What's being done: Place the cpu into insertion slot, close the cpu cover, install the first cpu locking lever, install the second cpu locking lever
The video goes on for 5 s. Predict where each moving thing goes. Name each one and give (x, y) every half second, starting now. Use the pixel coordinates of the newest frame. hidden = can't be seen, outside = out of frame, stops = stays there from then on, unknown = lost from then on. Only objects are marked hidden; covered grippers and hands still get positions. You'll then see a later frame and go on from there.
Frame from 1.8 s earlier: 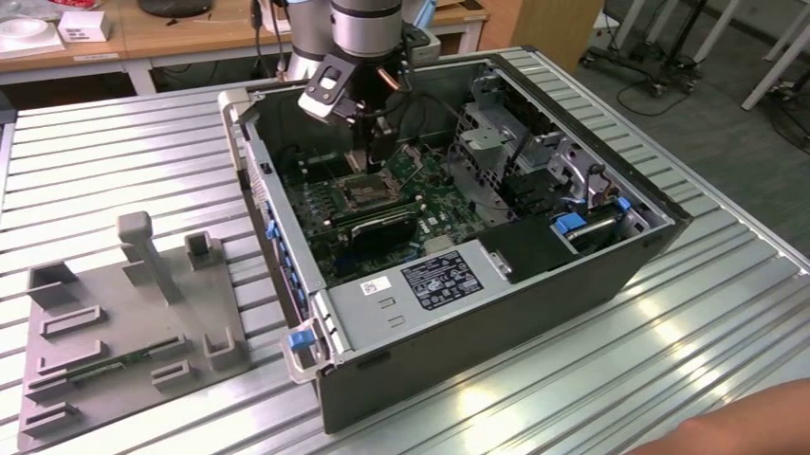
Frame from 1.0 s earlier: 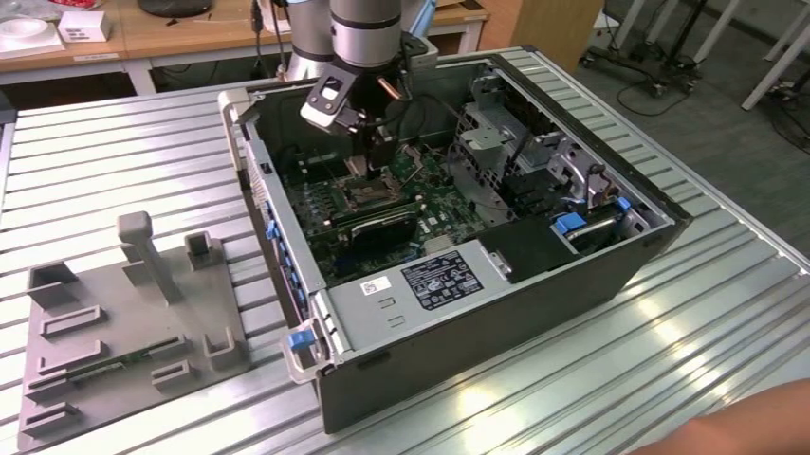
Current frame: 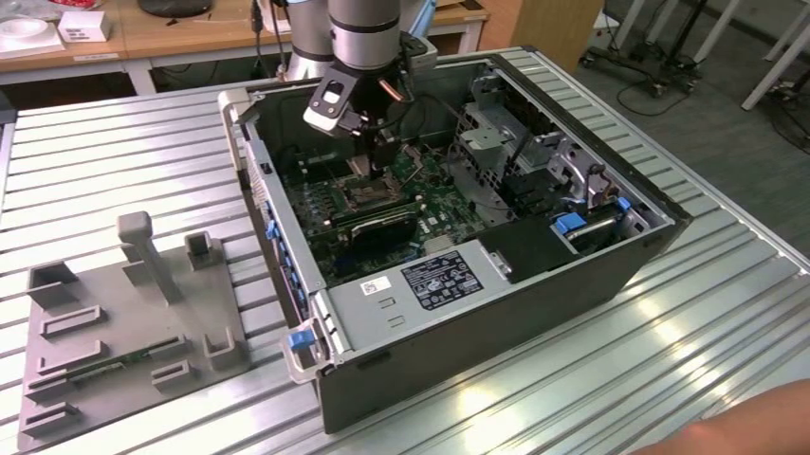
cpu chip: (367, 164) (368, 167) (368, 170) (369, 172) (370, 173) (370, 174) (370, 174) stops

